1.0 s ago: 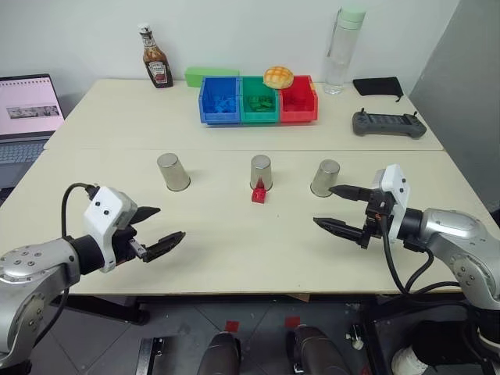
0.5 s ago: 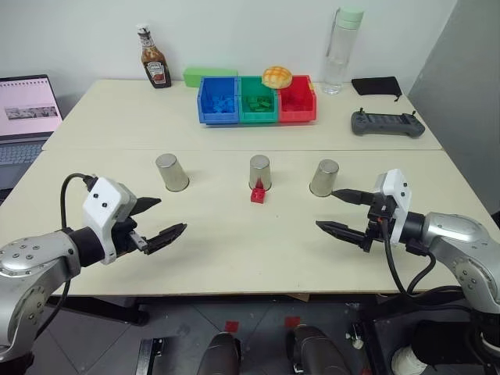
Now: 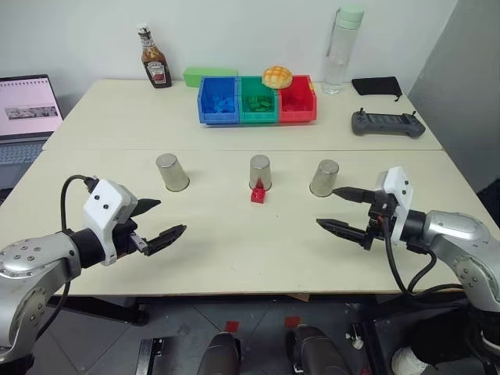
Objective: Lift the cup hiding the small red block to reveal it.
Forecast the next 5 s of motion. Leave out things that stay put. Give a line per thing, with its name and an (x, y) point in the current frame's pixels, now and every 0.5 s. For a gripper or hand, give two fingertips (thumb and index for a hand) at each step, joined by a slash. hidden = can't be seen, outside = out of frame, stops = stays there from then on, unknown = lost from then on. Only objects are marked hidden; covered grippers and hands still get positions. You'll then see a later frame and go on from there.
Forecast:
small red block: (258, 195) hidden hidden hidden hidden hidden hidden hidden hidden (312, 177) (312, 177)
steel cup: (260, 173) (265, 164) (269, 155) (303, 153) (318, 172) (318, 172) (318, 172) (331, 166) (344, 160) (354, 169) (358, 177)
steel cup: (324, 178) (312, 181) (299, 185) (259, 181) (244, 176) stops
left gripper: (162, 202)/(187, 227) (162, 201)/(187, 226) (162, 201)/(187, 225) (164, 202)/(189, 225) (178, 195)/(201, 220) (196, 193)/(216, 223) (198, 193)/(218, 223) (200, 191)/(219, 221) (201, 189)/(220, 220) stops
right gripper: (331, 191)/(316, 220) (333, 188)/(317, 218) (335, 186)/(319, 216) (337, 185)/(320, 214) (338, 187)/(320, 214) (340, 170)/(316, 187) (333, 161)/(313, 173) (343, 155)/(324, 166) (353, 150)/(334, 159) (362, 156)/(340, 165) (363, 158)/(338, 169)
hand on the left: outside outside outside (314, 156)/(291, 156) (400, 136)/(380, 134) outside outside outside outside outside outside
hand on the right: outside outside outside (265, 174)/(246, 186) (403, 95)/(385, 115) outside outside outside outside outside outside

